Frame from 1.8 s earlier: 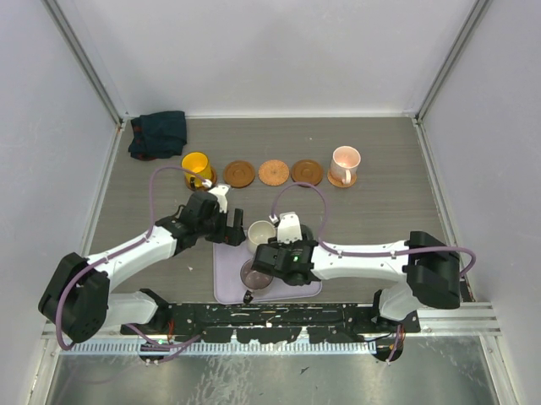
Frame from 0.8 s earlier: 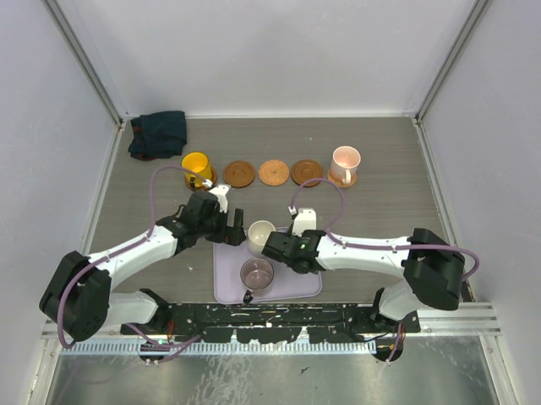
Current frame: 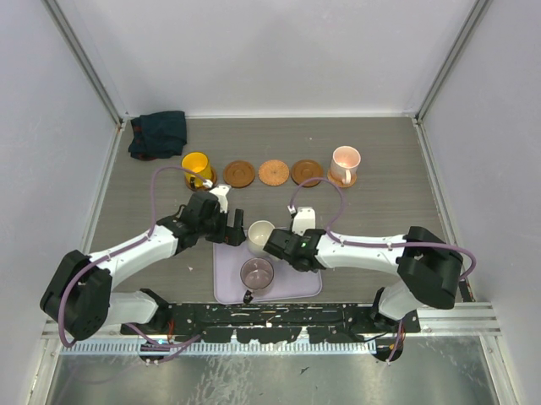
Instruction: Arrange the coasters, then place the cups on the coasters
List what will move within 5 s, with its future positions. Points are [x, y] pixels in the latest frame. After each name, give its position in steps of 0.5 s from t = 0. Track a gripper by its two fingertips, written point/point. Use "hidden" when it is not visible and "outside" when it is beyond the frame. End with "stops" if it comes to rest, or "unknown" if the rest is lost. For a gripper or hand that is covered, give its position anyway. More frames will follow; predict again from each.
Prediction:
robot's right gripper: [300, 255]/[306, 255] [300, 230]/[306, 229] [309, 188]/[315, 187] [312, 181]/[317, 180] [307, 180]/[312, 179] [307, 181]/[312, 180] [307, 181]/[312, 181] [306, 181]/[314, 180] [308, 184]/[318, 183] [309, 191]/[320, 190] [310, 206]/[313, 206]

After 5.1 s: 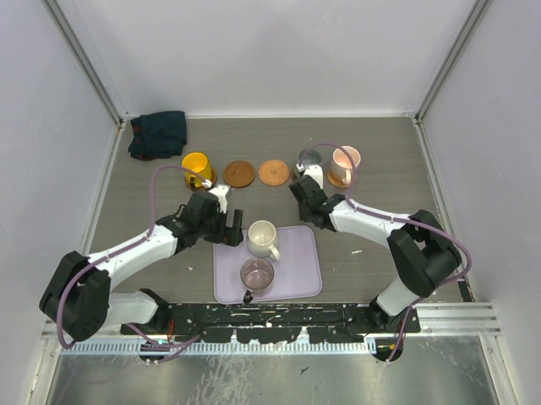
robot's right gripper: [306, 212]/[309, 212] [287, 218]/[288, 217] [280, 226]/[282, 226] [288, 224]/[291, 224] [279, 201]/[298, 197] [264, 243]/[286, 233] [260, 258]/[279, 248] [260, 265]/[277, 256] [263, 266]/[274, 260] [268, 263]/[273, 260] [275, 249]/[280, 246]

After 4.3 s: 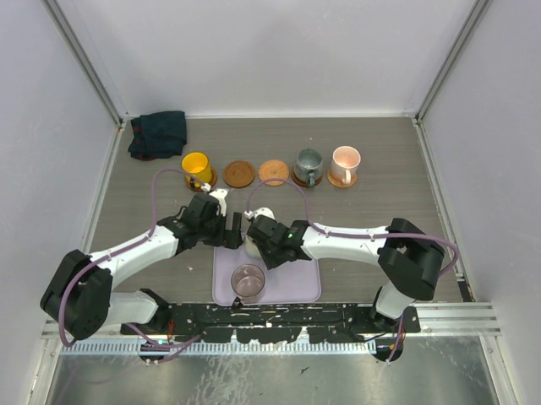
cream mug: [259, 241] [262, 234] [265, 226] [268, 222] [269, 232] hidden hidden hidden [274, 230] [271, 220] [271, 185]
robot's left gripper: [216, 237]/[242, 241] [216, 227]/[241, 231] [210, 224]/[237, 228] [211, 225]/[237, 229] stops
robot's right gripper: [267, 263]/[272, 261] [276, 254]/[281, 251] [274, 238]/[279, 236] [275, 246]/[280, 244] [277, 263]/[282, 261] [278, 272]/[289, 267] [278, 269]/[290, 264] [276, 263]/[284, 259] [278, 261]/[283, 259] [279, 244]/[285, 242] [276, 198]/[282, 196]

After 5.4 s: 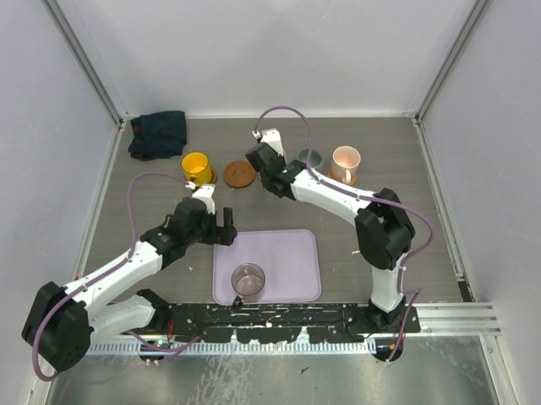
robot's left gripper: [209, 228]/[236, 232] [209, 229]/[236, 233] [211, 233]/[237, 237] [211, 234]/[237, 238] [212, 234]/[238, 238] [212, 233]/[238, 237] [212, 234]/[238, 237] [212, 234]/[238, 237] [212, 234]/[238, 237] [211, 231]/[237, 234] [217, 242]/[243, 250]
robot's right gripper: [272, 176]/[277, 175] [277, 173]/[282, 173] [276, 177]/[281, 177] [275, 180]/[279, 179] [273, 180]/[278, 179] [271, 180]/[276, 179] [272, 179]/[277, 178] [268, 178]/[278, 177] [269, 180]/[279, 179] [262, 184]/[282, 181] [274, 188]/[296, 185]

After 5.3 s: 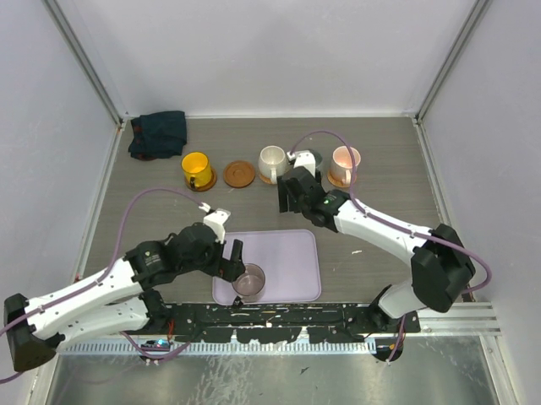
mauve mug with black handle: [248, 282] [248, 282] [248, 282] [248, 280] [248, 277] [248, 271] [242, 253] [225, 203] [235, 173] [238, 164] [238, 165]
robot's left gripper: [218, 257]/[244, 268] [223, 278]/[248, 296] [224, 282]/[249, 301] [227, 283]/[249, 298] [232, 289]/[245, 298] [237, 292]/[241, 295] [234, 271]/[237, 273] [218, 215]/[222, 216] [229, 187]/[233, 188] [235, 177]/[238, 177] [235, 183]/[239, 183]
robot's right gripper: [284, 200]/[306, 197] [287, 212]/[308, 208] [294, 217]/[315, 214] [294, 219]/[315, 217] [293, 221]/[314, 219] [292, 223]/[312, 221] [294, 223]/[312, 221] [303, 220]/[319, 219] [310, 212]/[326, 212] stops

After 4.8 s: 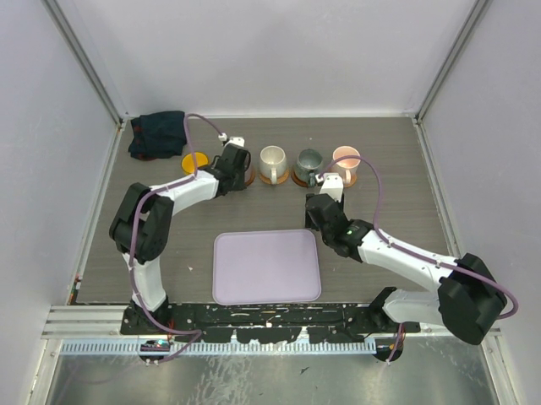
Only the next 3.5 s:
robot's left gripper: [235, 182]/[239, 182] [235, 181]/[239, 181] [235, 181]/[239, 181] [232, 180]/[242, 179] [222, 179]/[249, 178] [204, 176]/[233, 174] [166, 195]/[198, 188] [131, 217]/[163, 202]
robot's right gripper: [311, 212]/[327, 212] [309, 214]/[326, 213] [308, 215]/[324, 214] [306, 216]/[323, 215] [307, 216]/[323, 215] [333, 198]/[355, 202] [374, 194]/[400, 211] [402, 201]/[422, 225]

